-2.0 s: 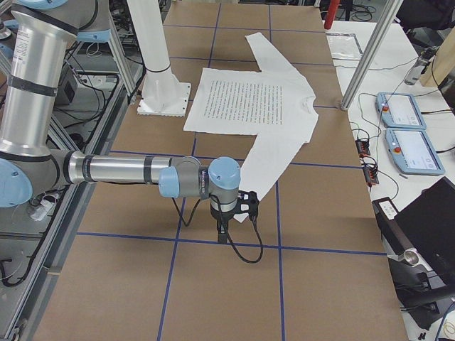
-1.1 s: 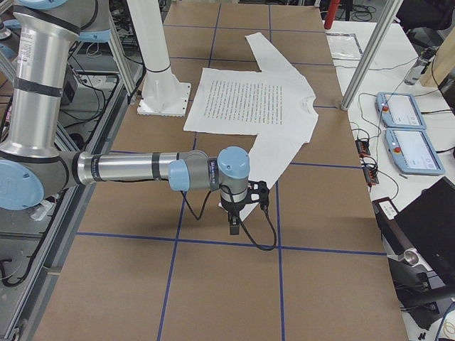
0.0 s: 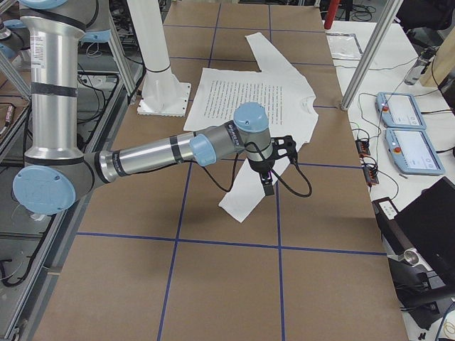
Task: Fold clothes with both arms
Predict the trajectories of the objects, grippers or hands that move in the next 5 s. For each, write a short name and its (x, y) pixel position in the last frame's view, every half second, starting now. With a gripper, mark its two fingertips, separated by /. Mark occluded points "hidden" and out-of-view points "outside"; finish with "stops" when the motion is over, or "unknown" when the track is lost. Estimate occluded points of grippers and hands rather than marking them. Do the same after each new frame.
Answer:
robot's right gripper: (265, 172)/(270, 194) (259, 173)/(261, 192) (248, 187)/(247, 207) (246, 202)/(245, 221) (246, 206)/(245, 222) (243, 210)/(242, 225) (241, 212)/(240, 226) (242, 214)/(241, 221) (246, 203)/(246, 204) (266, 170)/(266, 170) (287, 115)/(287, 115)

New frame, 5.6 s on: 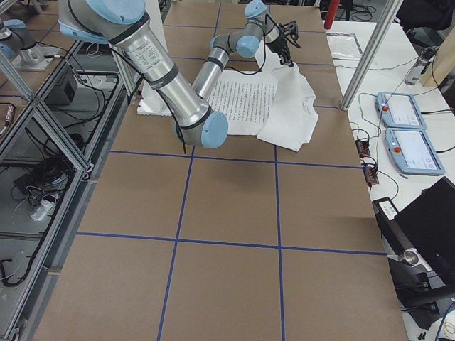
robot's left gripper: outside outside outside outside outside outside/(264, 3) (263, 13)/(258, 19) (255, 27)/(249, 33) (250, 34)/(244, 40) (248, 38)/(246, 41) (248, 39)/(248, 39)
robot's right gripper: (292, 68)/(292, 68) (278, 70)/(278, 70) (270, 63)/(270, 64) (268, 57)/(268, 62) (275, 63)/(274, 74) (284, 82)/(285, 93) (278, 97)/(282, 110) stops

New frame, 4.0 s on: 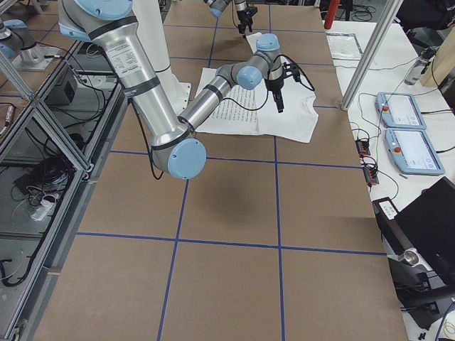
robot's left gripper: (250, 34)/(244, 40) (248, 38)/(246, 40) (249, 39)/(248, 39) (264, 38)/(264, 39) (283, 46)/(283, 46) (288, 67)/(288, 67) (278, 85)/(278, 85) (262, 98)/(262, 98) (261, 93)/(259, 95) (276, 60)/(270, 64) (282, 43)/(274, 47)
robot's right gripper: (276, 99)/(281, 112) (276, 98)/(281, 112) (276, 98)/(281, 112) (276, 98)/(280, 112) (276, 98)/(280, 112) (276, 99)/(280, 112) (276, 99)/(280, 113) (276, 99)/(280, 113) (272, 99)/(276, 112) (270, 94)/(273, 106) (271, 96)/(273, 105)

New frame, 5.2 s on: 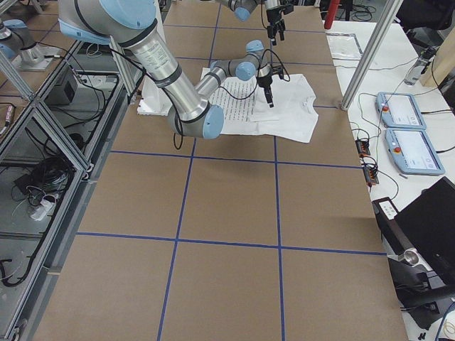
robot's left gripper: (282, 42)/(275, 47) (282, 42)/(275, 47) (282, 42)/(275, 47) (282, 42)/(275, 47) (282, 43)/(275, 47) (282, 43)/(275, 47) (282, 43)/(275, 47) (280, 43)/(274, 48) (261, 49)/(257, 53) (233, 49)/(230, 53) (214, 59)/(211, 64)
robot's right gripper: (271, 99)/(272, 107) (270, 105)/(271, 111) (268, 108)/(269, 114) (268, 112)/(268, 112) (272, 116)/(272, 116) (274, 124)/(274, 124) (274, 128)/(274, 129) (270, 112)/(272, 121) (248, 102)/(247, 115) (221, 105)/(218, 119) (212, 106)/(209, 119)

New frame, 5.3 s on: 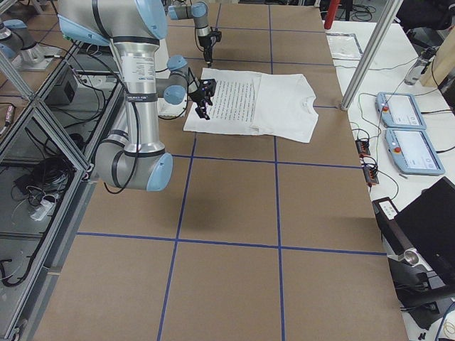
robot's left gripper: (211, 64)/(210, 68) (210, 66)/(209, 69) (207, 68)/(206, 71) stops
robot's right gripper: (211, 106)/(209, 119) (211, 106)/(208, 119) (211, 106)/(208, 119) (211, 106)/(208, 119) (210, 106)/(208, 120) (203, 109)/(200, 122) (196, 121)/(193, 131) (194, 122)/(191, 132) (192, 122)/(189, 131) (191, 123)/(189, 131) (191, 120)/(191, 120)

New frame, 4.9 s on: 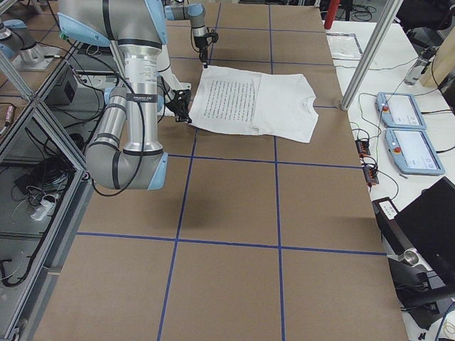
white long-sleeved printed shirt: (255, 104) (254, 101) (253, 99) (253, 98) (258, 100) (262, 102) (266, 103) stops
robot's left gripper: (206, 69)/(206, 69) (202, 60)/(202, 60) (201, 38)/(201, 38) (228, 36)/(228, 36) (252, 35)/(252, 35) (272, 50)/(272, 50) (281, 61)/(281, 61) (278, 69)/(278, 70) (277, 70)/(277, 71) (271, 60)/(267, 67) (250, 64)/(247, 71)
robot's right gripper: (191, 122)/(191, 123) (193, 113)/(193, 113) (190, 92)/(189, 92) (217, 85)/(217, 85) (258, 91)/(258, 92) (284, 102)/(283, 103) (290, 116)/(290, 116) (283, 119)/(283, 120) (282, 119)/(282, 120) (283, 109)/(284, 118) (282, 105)/(283, 116)

